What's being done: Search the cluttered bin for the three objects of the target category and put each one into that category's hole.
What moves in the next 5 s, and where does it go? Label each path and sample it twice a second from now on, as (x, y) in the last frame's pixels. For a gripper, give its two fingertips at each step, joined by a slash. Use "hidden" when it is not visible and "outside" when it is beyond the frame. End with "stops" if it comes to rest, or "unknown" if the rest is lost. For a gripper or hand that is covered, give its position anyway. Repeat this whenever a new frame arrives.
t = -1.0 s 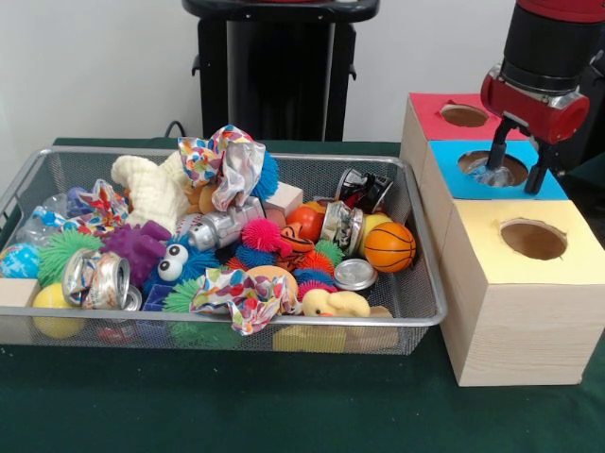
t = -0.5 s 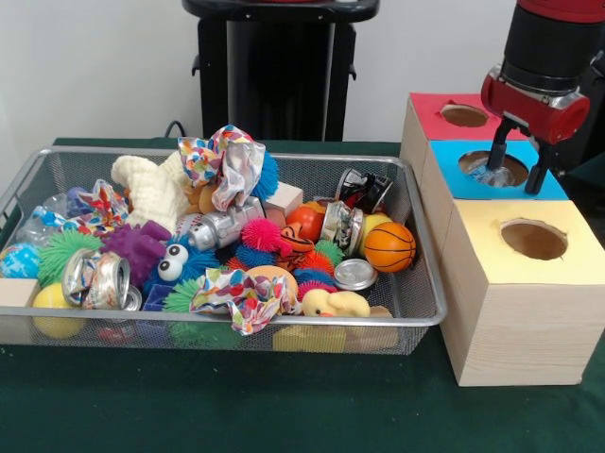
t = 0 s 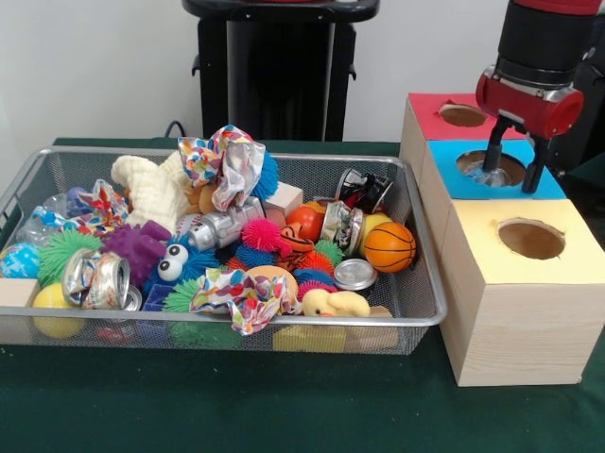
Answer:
gripper: (515, 187)/(487, 173) (515, 188)/(486, 178) (498, 184)/(471, 175) (483, 159)/(457, 150) (463, 94)/(440, 82) (466, 31)/(442, 17) (399, 14)/(373, 0) outside outside (175, 64)/(151, 44) (192, 129)/(165, 109)

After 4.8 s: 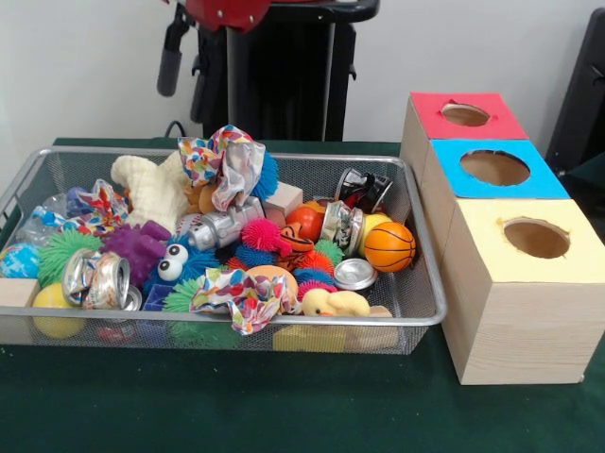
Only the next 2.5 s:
gripper: (185, 113)/(159, 94) (186, 138)/(159, 118) (117, 46)/(89, 29) outside outside outside

